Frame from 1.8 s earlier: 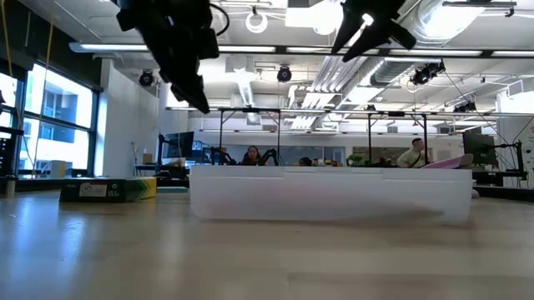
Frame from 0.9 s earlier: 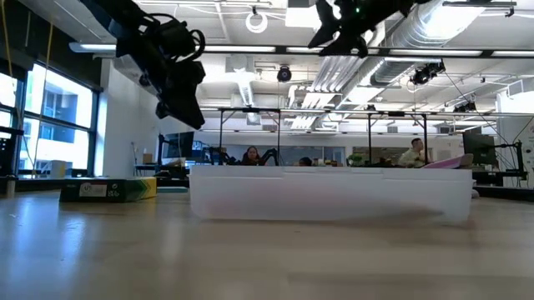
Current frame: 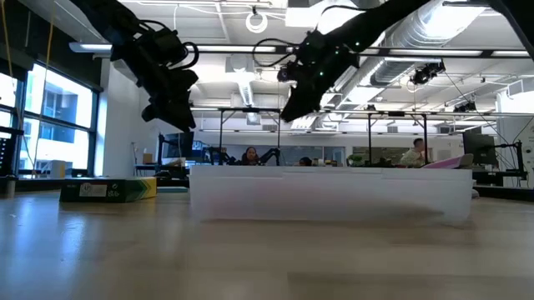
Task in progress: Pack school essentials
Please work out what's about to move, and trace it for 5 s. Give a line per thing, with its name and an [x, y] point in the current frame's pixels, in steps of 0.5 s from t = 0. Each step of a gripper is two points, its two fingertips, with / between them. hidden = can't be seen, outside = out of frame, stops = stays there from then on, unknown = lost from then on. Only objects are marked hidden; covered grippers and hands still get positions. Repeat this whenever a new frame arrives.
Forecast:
robot's right gripper: [282, 117]/[285, 121] [272, 155]/[274, 157] [275, 181]/[278, 182] [284, 195]/[287, 194] [290, 196]/[291, 196] [290, 193]/[291, 193] [299, 191]/[299, 191] [300, 191]/[300, 191] [302, 187]/[302, 187] [302, 182]/[303, 182] [305, 176]/[308, 178]

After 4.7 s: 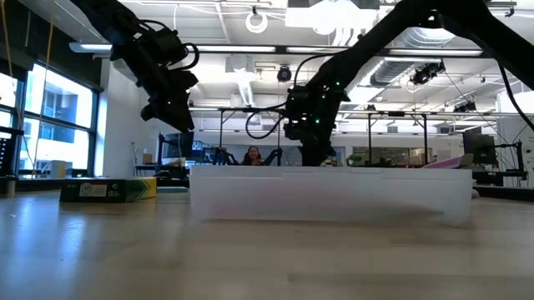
green-handled scissors: hidden hidden hidden hidden [317, 168] [306, 132] [279, 103] [283, 94] [292, 124] [293, 155] [282, 178]
robot's left gripper: [185, 130]/[191, 127] [185, 130]/[191, 127] [186, 130]/[191, 127] [186, 130]/[191, 127] [186, 130]/[191, 127] [186, 130]/[191, 127] [177, 135]/[182, 133] [171, 140]/[174, 137] stops
robot's right gripper: [303, 180]/[304, 180] [302, 179]/[308, 182] [300, 183]/[305, 184] [304, 193]/[307, 193] [307, 190]/[308, 191] [284, 138]/[284, 138] [247, 102]/[247, 102] [242, 92]/[242, 92] [247, 123]/[247, 123] [256, 135]/[254, 136] [262, 124]/[263, 127]

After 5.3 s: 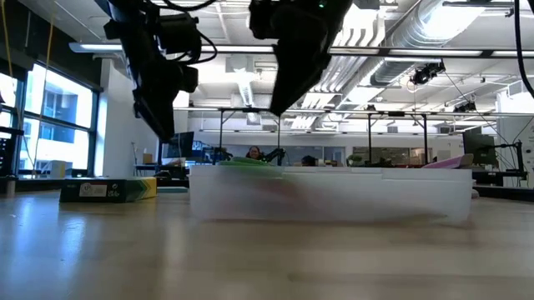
robot's left gripper: [168, 141]/[173, 136] [167, 142]/[173, 137] [168, 142]/[174, 137] [187, 135]/[197, 129] [207, 121]/[220, 115] [205, 122]/[220, 114] [204, 123]/[219, 115] [201, 125]/[219, 115] [181, 130]/[204, 123] [155, 148]/[184, 141] [142, 164]/[182, 157]
robot's right gripper: [272, 114]/[276, 117] [303, 95]/[306, 96] [337, 87]/[341, 91] [376, 70]/[380, 77] [399, 78]/[402, 86] [410, 102]/[414, 110] [411, 114]/[416, 120] stops

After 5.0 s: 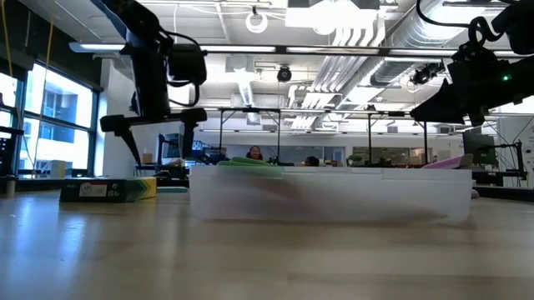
small teal eraser: [169, 190] [169, 190] [167, 190] [165, 190] [164, 190] [164, 190] [163, 186] [171, 176] [216, 145] [276, 103] [314, 74]
robot's left gripper: [142, 164]/[182, 157] [146, 179]/[186, 172] [145, 186]/[185, 180] [137, 176]/[178, 173] [136, 184]/[177, 182] [137, 191]/[178, 187] [135, 193]/[174, 191] [153, 184]/[183, 181] [210, 155]/[234, 145] [271, 101]/[285, 84] [293, 87]/[302, 67]

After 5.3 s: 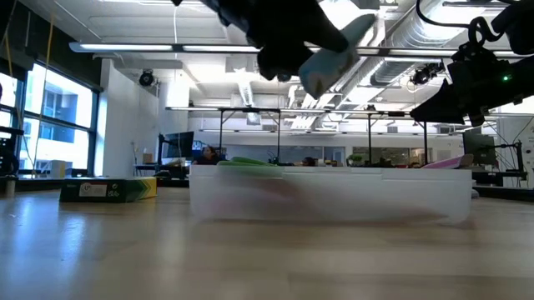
robot's left gripper: [330, 78]/[340, 55] [336, 138]/[352, 122] [326, 160]/[348, 140] [304, 132]/[329, 111] [199, 121]/[235, 120] [157, 119]/[198, 128] [118, 127]/[170, 134] [93, 154]/[151, 161] [90, 181]/[150, 185] [93, 201]/[150, 201] [99, 200]/[141, 201]

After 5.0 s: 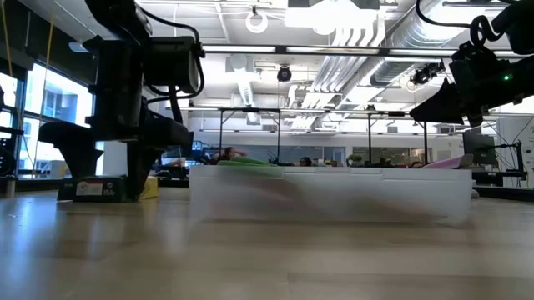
green and yellow crayon box: [108, 188] [168, 154] [237, 96] [298, 86] [305, 112] [305, 132] [313, 144] [322, 152] stops
robot's left gripper: [99, 200]/[141, 201] [150, 178]/[179, 169] [229, 113]/[245, 98] [294, 101]/[308, 83] [285, 151]/[295, 135] [293, 148]/[305, 129] [296, 147]/[303, 117] [281, 91]/[287, 63] [225, 81]/[239, 55] [167, 142]/[190, 125] [194, 148]/[224, 117]

